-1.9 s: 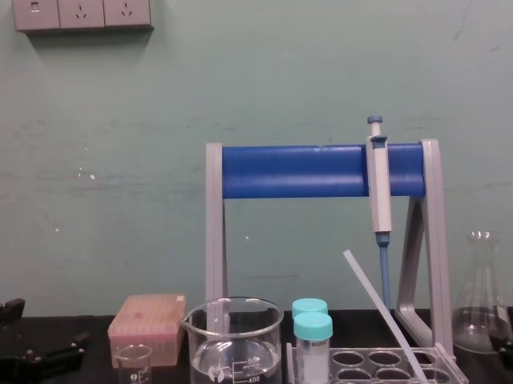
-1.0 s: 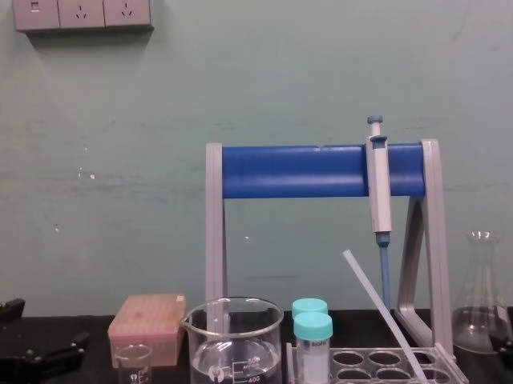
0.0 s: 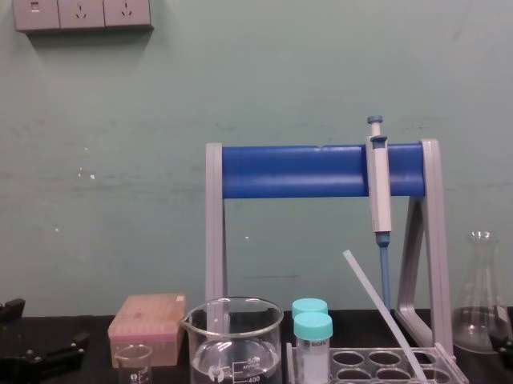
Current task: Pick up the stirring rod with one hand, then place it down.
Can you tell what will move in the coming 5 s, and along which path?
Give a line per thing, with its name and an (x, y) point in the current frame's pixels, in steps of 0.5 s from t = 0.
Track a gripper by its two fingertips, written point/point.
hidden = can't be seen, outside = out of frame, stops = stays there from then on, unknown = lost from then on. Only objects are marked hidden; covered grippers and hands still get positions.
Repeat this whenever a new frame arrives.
translucent white stirring rod: (393, 327) (393, 327) (393, 327) (393, 327) (393, 327) (393, 327) (393, 328) (393, 329) (393, 330) (400, 315) (424, 254)
right black gripper: (493, 341)/(511, 314) (446, 318)/(472, 290) (400, 295)/(431, 266) (354, 272)/(390, 242) (329, 309)/(362, 286) (329, 314)/(363, 290) (336, 309)/(360, 292) (342, 305)/(356, 295) (348, 302)/(354, 297) (355, 282)/(361, 277) (377, 201)/(382, 196)

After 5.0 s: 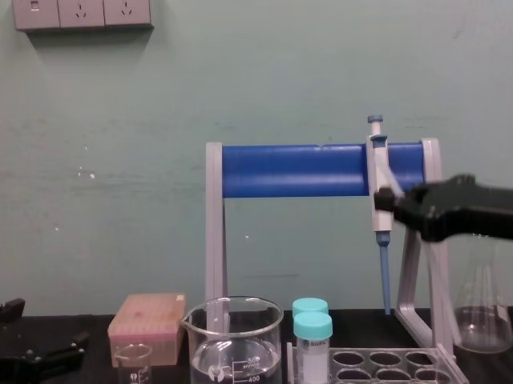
translucent white stirring rod: (424, 254) (429, 206) (432, 211) (434, 230) stops
right black gripper: (377, 201)/(382, 196) (388, 148)/(396, 142) (395, 153)/(404, 146) (397, 172)/(406, 166) stops

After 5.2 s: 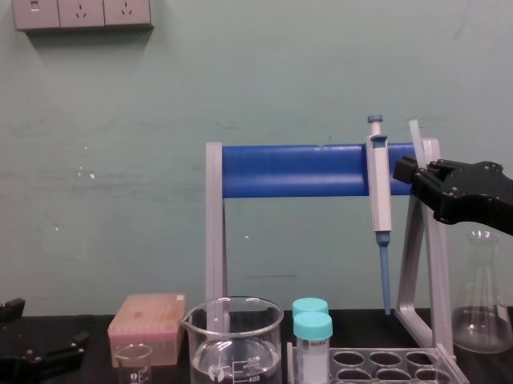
translucent white stirring rod: (434, 229) (434, 229) (423, 239) (413, 250) (407, 262) (406, 284) (404, 312) (404, 321) (402, 324) (396, 326) (395, 326)
right black gripper: (396, 170)/(405, 165) (396, 170)/(405, 165) (385, 182)/(393, 176) (374, 194)/(381, 187) (367, 207)/(374, 200) (364, 231)/(371, 224) (361, 264)/(368, 257) (362, 275)/(368, 269) (358, 278)/(370, 267) (349, 282)/(372, 263) (351, 270)/(384, 242)

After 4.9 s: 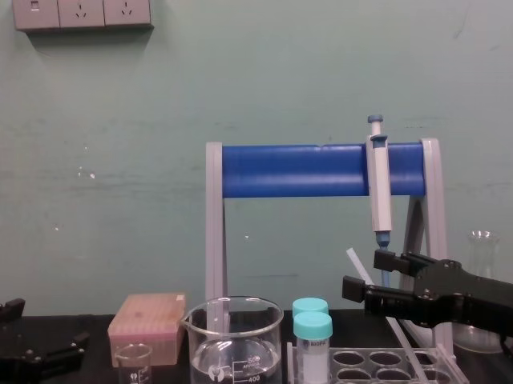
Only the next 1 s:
right black gripper: (345, 288)/(377, 259) (373, 198)/(413, 174) (446, 234)/(495, 220)

